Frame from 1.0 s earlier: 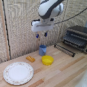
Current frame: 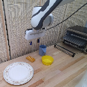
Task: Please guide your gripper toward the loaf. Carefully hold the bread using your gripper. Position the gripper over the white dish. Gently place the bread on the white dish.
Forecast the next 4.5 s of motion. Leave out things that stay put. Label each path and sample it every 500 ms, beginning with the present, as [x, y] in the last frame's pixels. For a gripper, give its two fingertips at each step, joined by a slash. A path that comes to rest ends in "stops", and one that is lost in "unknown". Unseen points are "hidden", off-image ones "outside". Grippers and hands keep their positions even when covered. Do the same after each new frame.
small golden bread loaf: [31, 59] [31, 59] [31, 59] [31, 59] [31, 59] [31, 59] [30, 55] [27, 49] [23, 50] [19, 59]
gripper: [38, 42]/[31, 44] [36, 47]/[29, 49] [33, 51]/[27, 53] [34, 56]/[28, 58] [34, 58]/[28, 60] [35, 59]/[29, 61] [33, 56]/[29, 58] [31, 47]/[26, 48] [24, 48]/[19, 49] [20, 57]/[15, 59]

